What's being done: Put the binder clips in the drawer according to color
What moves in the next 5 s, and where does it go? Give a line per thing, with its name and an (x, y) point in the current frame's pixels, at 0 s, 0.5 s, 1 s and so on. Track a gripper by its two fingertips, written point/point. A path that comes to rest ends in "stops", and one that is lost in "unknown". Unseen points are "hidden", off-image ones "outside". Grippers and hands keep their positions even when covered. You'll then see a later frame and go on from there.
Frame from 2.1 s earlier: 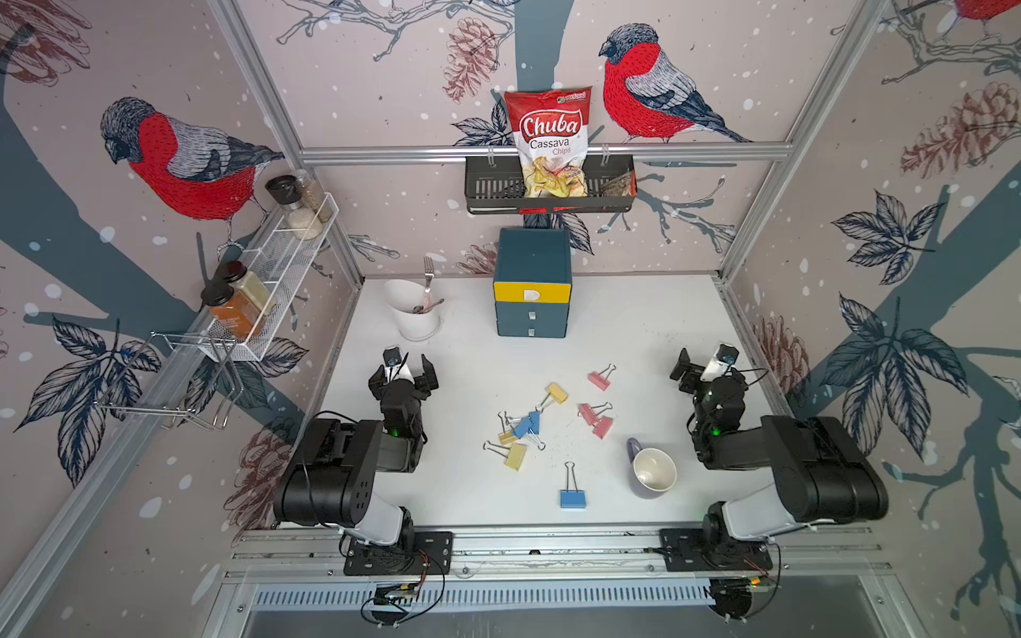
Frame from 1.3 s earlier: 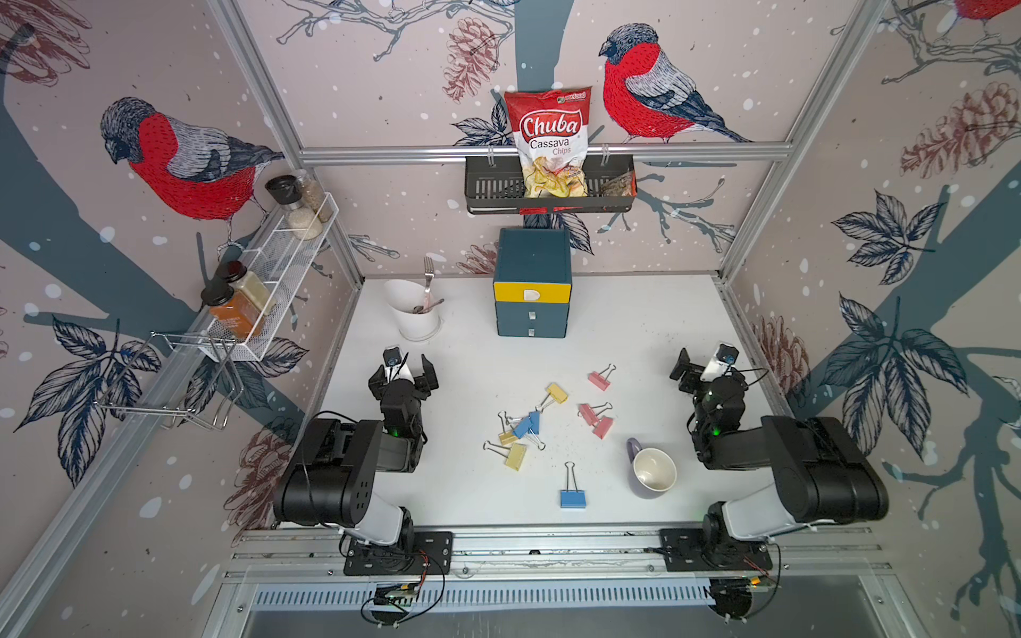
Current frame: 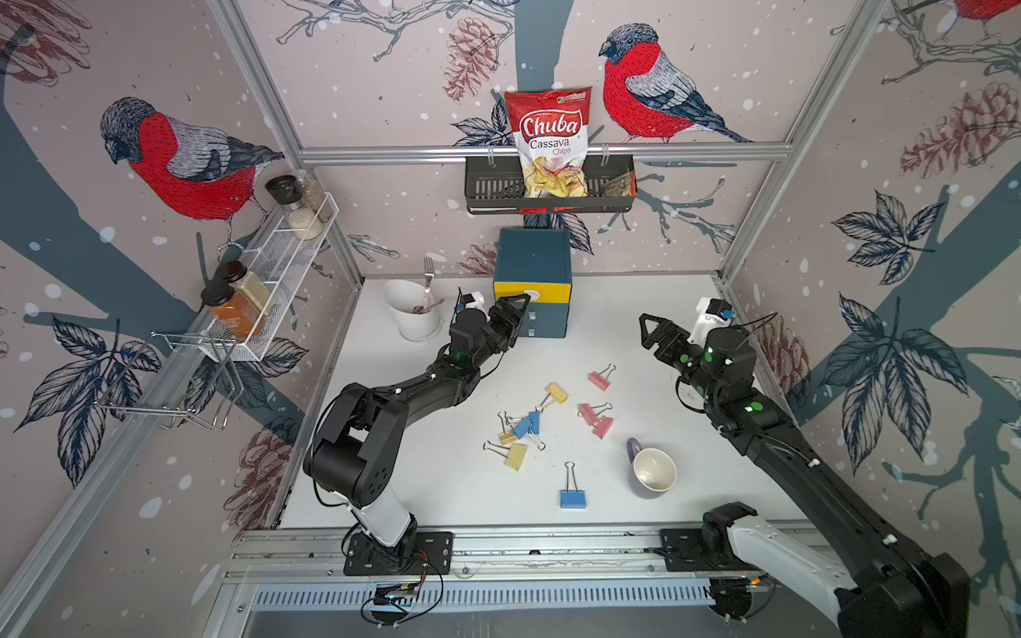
robot's left gripper: (523, 317)/(529, 296) (527, 309)/(530, 291) (527, 308)/(529, 291) (529, 302)/(529, 286) (531, 300)/(532, 284) (531, 298)/(531, 286) (529, 301)/(529, 290) (529, 317)/(530, 306) (527, 333)/(527, 322) (525, 343)/(527, 321) (519, 355)/(526, 327)
robot's right gripper: (642, 316)/(668, 331) (643, 317)/(669, 331) (645, 315)/(672, 330) (644, 317)/(670, 331) (643, 318)/(670, 332) (643, 319)/(669, 333) (641, 320)/(667, 334) (632, 328)/(659, 341) (604, 347)/(637, 352) (591, 375)/(626, 374) (595, 380)/(629, 388)

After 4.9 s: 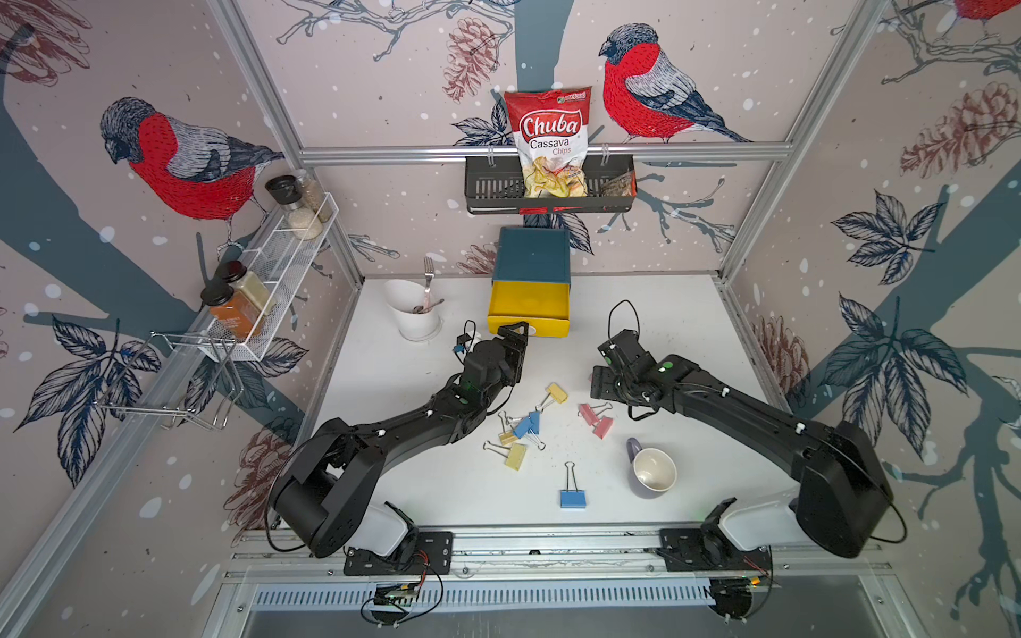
pink binder clip: (600, 378) (600, 378) (600, 378) hidden hidden hidden hidden hidden hidden hidden (549, 309)
robot's left gripper: (521, 351)/(526, 324) (483, 379)/(504, 355) (457, 394)/(489, 384) (473, 389)/(504, 385) (482, 386)/(510, 382) (509, 392)/(537, 396) (523, 398)/(552, 407) (526, 405)/(555, 415) (526, 405)/(555, 414) (558, 401)/(588, 418) (583, 403)/(605, 425)
robot's right gripper: (594, 384)/(629, 389) (584, 357)/(614, 375) (588, 366)/(617, 386) (586, 371)/(608, 387) (592, 376)/(608, 388) (599, 344)/(617, 356) (551, 288)/(574, 293) (544, 298)/(566, 300) (536, 301)/(568, 304) (588, 296)/(625, 303) (640, 325)/(675, 338)

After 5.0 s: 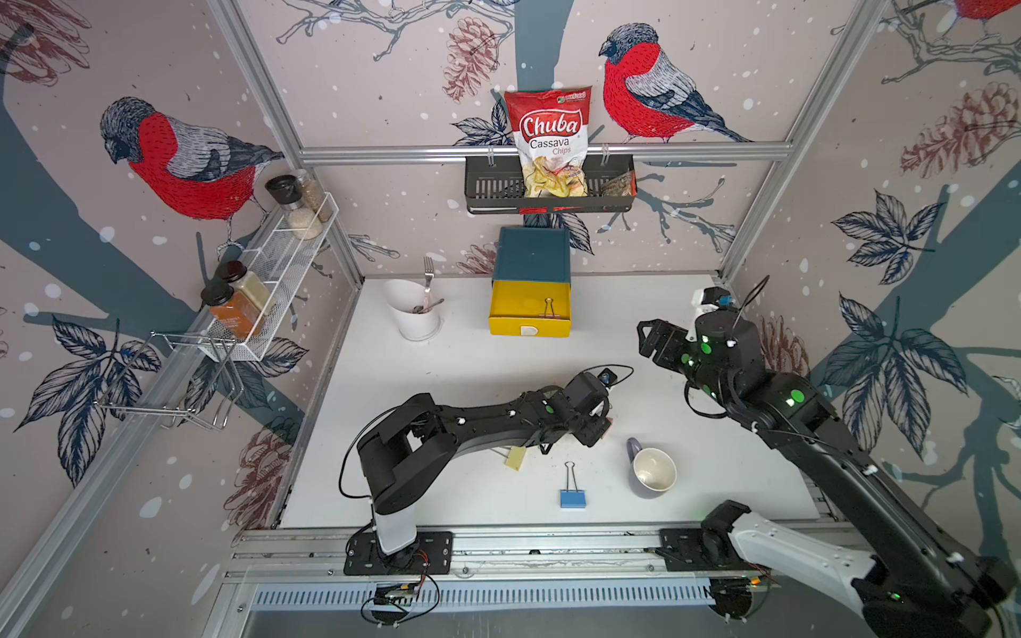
robot's left gripper: (583, 403)/(605, 425) (583, 405)/(602, 427) (580, 405)/(598, 425) (584, 408)/(594, 420) (589, 398)/(606, 411) (553, 300)/(574, 303) (526, 300)/(546, 302) (523, 309)/(543, 311) (515, 308)/(545, 310) (511, 298)/(547, 297) (506, 328)/(541, 324)
robot's right gripper: (639, 325)/(674, 338) (640, 326)/(674, 340) (637, 329)/(671, 342) (636, 332)/(670, 345) (630, 343)/(665, 355) (628, 349)/(663, 361) (613, 361)/(648, 369) (598, 384)/(634, 388) (588, 401)/(623, 403) (588, 417)/(621, 418) (587, 433)/(615, 434)

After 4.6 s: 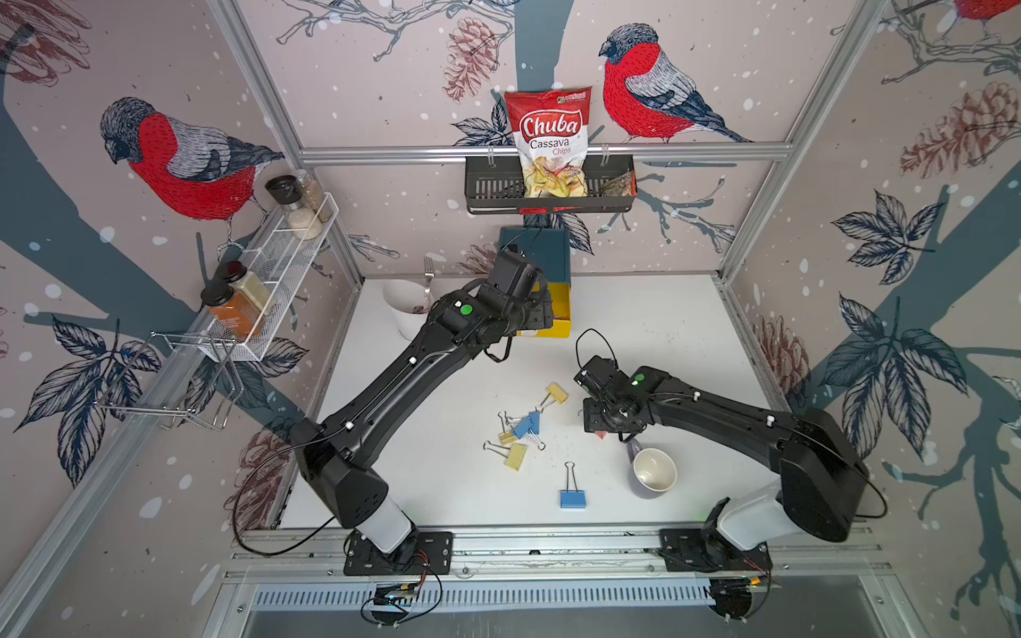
pink binder clip: (600, 424) hidden hidden hidden hidden hidden (594, 338) hidden (536, 301) hidden (538, 308)
robot's left gripper: (512, 307)/(548, 305) (506, 329)/(540, 325) (505, 332)/(538, 327) (504, 340)/(537, 336) (495, 380)/(524, 377) (495, 414)/(523, 411) (501, 420)/(527, 416) (510, 401)/(534, 394) (504, 403)/(528, 395) (497, 407)/(521, 399) (488, 418)/(508, 409)
robot's right gripper: (589, 421)/(620, 421) (588, 435)/(615, 437) (588, 430)/(610, 433) (591, 429)/(605, 431) (597, 427)/(608, 429) (599, 400)/(611, 402) (575, 313)/(588, 315) (546, 299)/(557, 300) (537, 306)/(556, 308) (530, 290)/(556, 292) (541, 330)/(554, 332)

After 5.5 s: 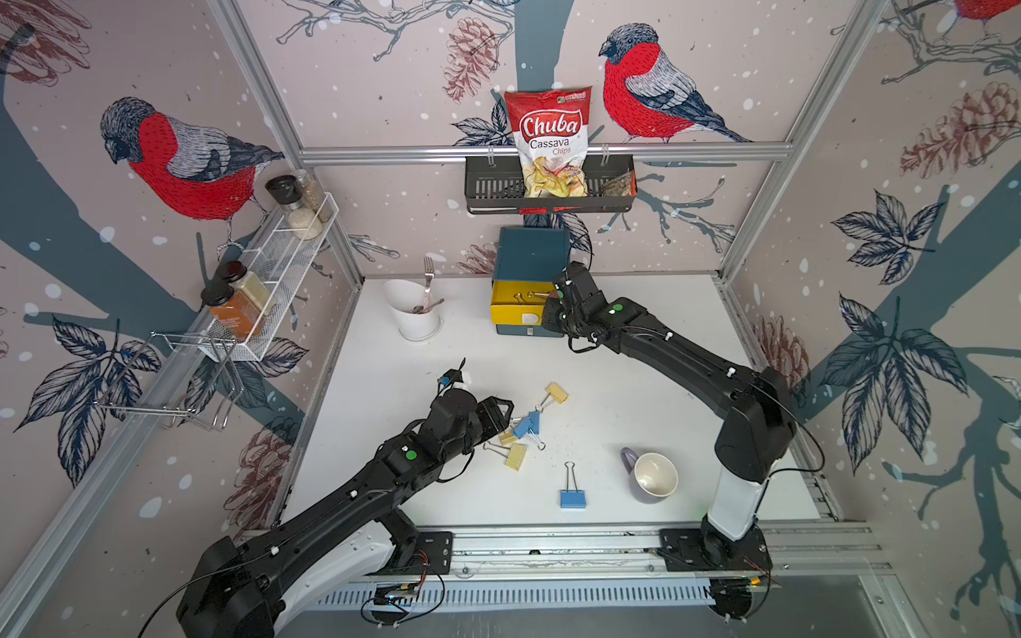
robot's left gripper: (494, 414)/(512, 404) (492, 418)/(509, 408) (490, 419)/(507, 409) (489, 419)/(506, 410) (487, 421)/(504, 411) (484, 422)/(502, 411) (481, 423)/(499, 413) stops
robot's right gripper: (544, 313)/(554, 315) (542, 298)/(551, 301) (540, 292)/(548, 295) (538, 289)/(547, 293) (540, 299)/(553, 307) (532, 312)/(541, 321) (531, 314)/(537, 325) (532, 311)/(535, 321) (530, 311)/(531, 318) (530, 316)/(530, 318) (532, 333)/(532, 335)

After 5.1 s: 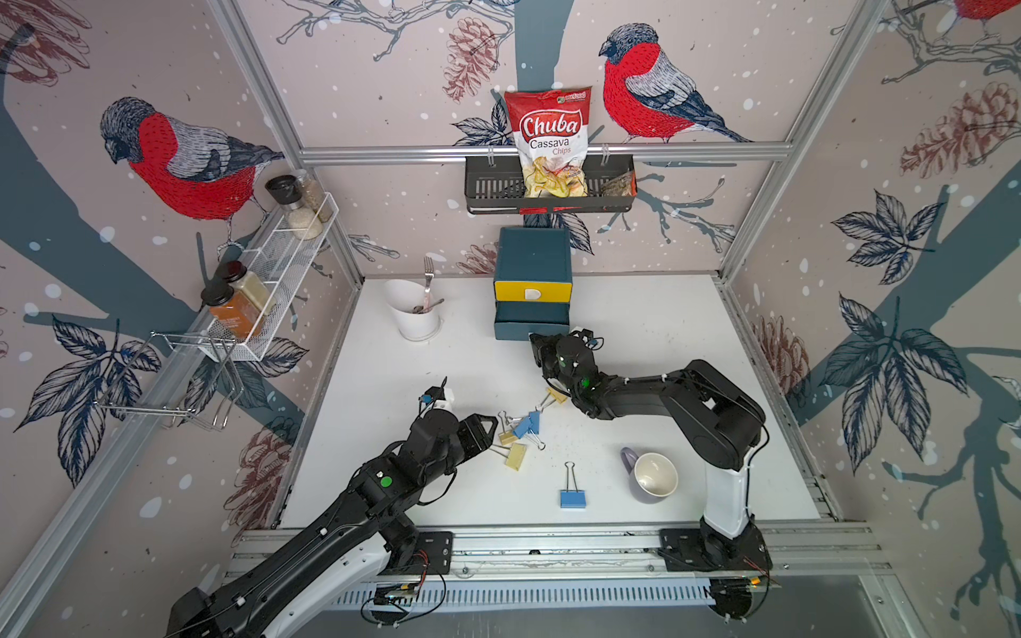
robot's left gripper: (479, 430)/(496, 420) (478, 434)/(498, 423) (484, 437)/(505, 426) (490, 440)/(515, 429) (526, 492)/(562, 490) (554, 503)/(594, 506) (556, 502)/(587, 505) (564, 481)/(587, 482) (541, 347)/(562, 342) (530, 320)/(549, 317) (526, 324)/(546, 321)
robot's right gripper: (531, 335)/(531, 337) (531, 346)/(531, 348) (532, 348)/(532, 350) (537, 335)/(541, 352) (611, 316)/(634, 340) (636, 331)/(667, 349) (641, 333)/(672, 351) (643, 335)/(673, 353) (616, 342)/(641, 352) (586, 365)/(612, 370) (573, 377)/(600, 380)

